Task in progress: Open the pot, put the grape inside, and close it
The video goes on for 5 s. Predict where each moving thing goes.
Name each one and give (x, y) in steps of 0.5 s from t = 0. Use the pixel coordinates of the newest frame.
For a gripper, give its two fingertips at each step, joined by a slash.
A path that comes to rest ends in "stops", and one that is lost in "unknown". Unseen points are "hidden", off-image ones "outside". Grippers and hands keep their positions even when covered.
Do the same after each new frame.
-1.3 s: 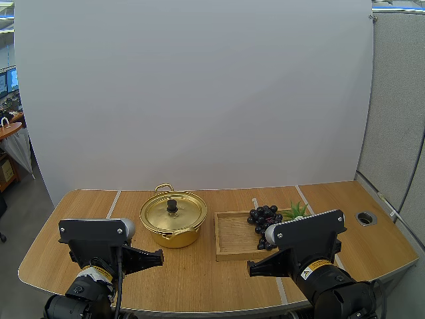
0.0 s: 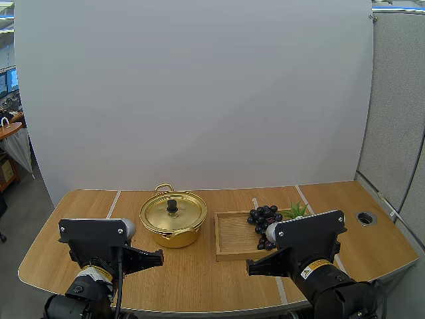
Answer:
robot's left gripper: (126, 237)/(126, 237) (104, 181)/(104, 181) (64, 133)/(64, 133) (102, 140)/(102, 140) (132, 155)/(140, 156) (122, 159)/(157, 168) (149, 172)/(174, 186) (156, 187)/(178, 199) (163, 194)/(183, 206) (163, 199)/(183, 210) (170, 204)/(177, 208)
robot's right gripper: (282, 244)/(282, 244) (288, 179)/(288, 179) (291, 184)/(291, 184) (280, 197)/(281, 197) (264, 193)/(280, 192) (253, 193)/(288, 191) (249, 192)/(285, 192) stops

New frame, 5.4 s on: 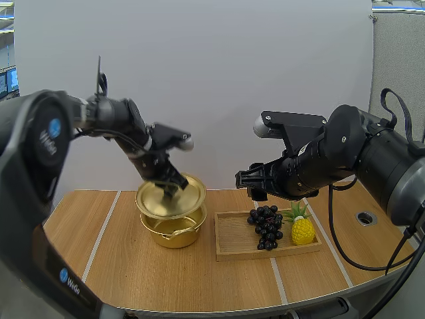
gold pot lid with black knob: (171, 196) (154, 114) (137, 33) hidden hidden hidden hidden hidden hidden hidden hidden
bunch of dark grapes: (266, 226) (266, 226) (266, 226) (266, 226) (266, 226) (266, 226) (266, 226) (266, 227) (268, 217) (255, 184) (210, 154)
robot's left gripper: (169, 197)/(177, 201) (142, 49)/(153, 55) outside outside stops
robot's right gripper: (248, 192)/(284, 192) (249, 188)/(284, 188) (253, 199)/(286, 198) (251, 201)/(282, 200) (249, 205)/(278, 206) (256, 213)/(284, 214) (255, 222)/(282, 222) (253, 231)/(279, 231) (258, 219)/(275, 219) (256, 167)/(274, 167) (193, 141)/(212, 139)

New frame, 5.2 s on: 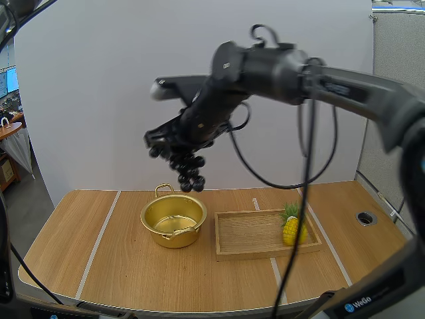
bunch of dark grapes: (181, 164) (173, 193) (175, 208) (176, 216) stops
robot's right gripper: (165, 160)/(184, 156) (160, 191)/(176, 187) (162, 208)/(177, 203) (166, 223)/(180, 218) (162, 228)/(184, 219) (156, 210)/(180, 202) (153, 161)/(182, 154) (172, 138)/(207, 129) (219, 181)/(255, 162) (253, 186)/(253, 186) (253, 186)/(253, 186)

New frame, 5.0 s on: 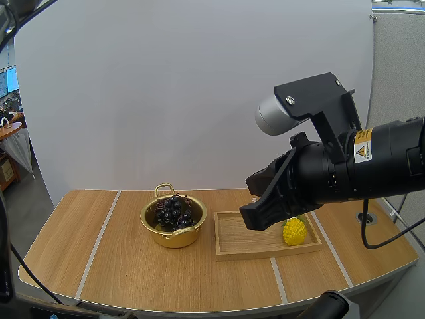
gold pot lid with black knob: hidden hidden (145, 57) (155, 140) (165, 186) (170, 201) (172, 208) (172, 208) (172, 205) (172, 204) (173, 211)
robot's left gripper: outside outside (136, 37)/(148, 41) (152, 133)/(161, 139) (164, 180)/(171, 185) (167, 195)/(173, 200) (170, 201)/(177, 206) (171, 203)/(178, 207) (170, 191)/(177, 196) (170, 199)/(176, 204) (171, 205)/(177, 209)

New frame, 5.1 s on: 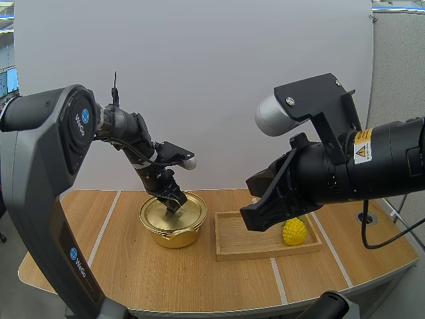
robot's left gripper: (171, 205)/(178, 209) (167, 204)/(183, 216) (166, 189)/(184, 202) (150, 120)/(173, 141) (111, 63)/(144, 99) (69, 60)/(116, 105) (37, 81)/(102, 107) (64, 129)/(122, 150) (106, 158)/(106, 158) (108, 183)/(108, 183) (119, 197)/(119, 197)
robot's right gripper: (253, 187)/(253, 187) (253, 187)/(253, 187) (253, 187)/(253, 187) (253, 187)/(253, 187) (253, 187)/(253, 187) (253, 187)/(253, 187) (268, 178)/(268, 178) (291, 149)/(292, 149) (296, 156)/(296, 156) (301, 144)/(301, 144) (288, 198)/(288, 198)

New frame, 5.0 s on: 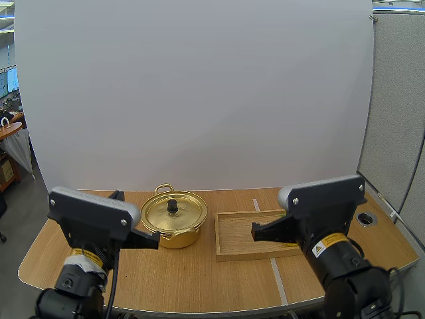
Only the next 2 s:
robot's left gripper: (119, 197)/(119, 197) (122, 214)/(122, 214) (122, 235)/(122, 235) stops
robot's right gripper: (288, 198)/(288, 198) (284, 223)/(285, 223) (281, 242)/(282, 242) stops

